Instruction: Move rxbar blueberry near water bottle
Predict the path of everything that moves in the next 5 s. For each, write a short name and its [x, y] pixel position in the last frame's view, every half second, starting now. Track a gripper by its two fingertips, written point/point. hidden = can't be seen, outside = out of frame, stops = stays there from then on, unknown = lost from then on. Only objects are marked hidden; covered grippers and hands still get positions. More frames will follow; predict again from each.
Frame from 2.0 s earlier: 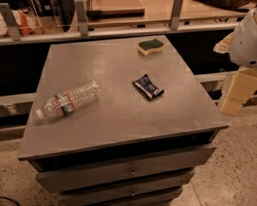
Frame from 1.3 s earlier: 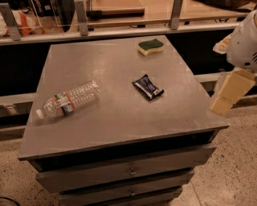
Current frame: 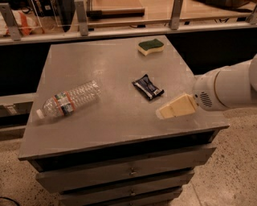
robot gripper: [158, 115]/[196, 79] [158, 113]/[196, 78] [154, 110]/[195, 77] [149, 107]/[192, 77] [143, 106]/[186, 77] [139, 105]/[181, 77] [136, 104]/[177, 76] [134, 103]/[173, 76] [134, 100]/[167, 77] [138, 93]/[156, 81] [141, 89]/[151, 82]

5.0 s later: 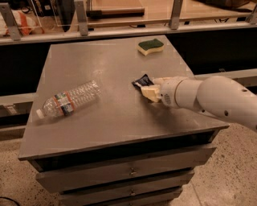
dark blue rxbar blueberry wrapper: [147, 87] [143, 84] [138, 86] [128, 93] [121, 94] [115, 94] [112, 96] [108, 100] [107, 102] [106, 105] [107, 112]
robot gripper: [141, 89]/[151, 82] [138, 86]/[147, 78] [134, 85]/[140, 79] [125, 89]/[130, 83] [118, 90]/[122, 84] [112, 90]/[116, 85] [108, 91]/[113, 86] [105, 95]/[110, 89] [103, 97]/[108, 91] [101, 100]/[109, 92] [95, 108]/[115, 89]

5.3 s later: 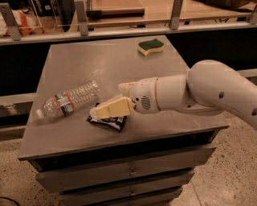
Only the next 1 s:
robot gripper: [92, 114]/[119, 87] [103, 110]/[134, 81] [114, 106]/[149, 76]

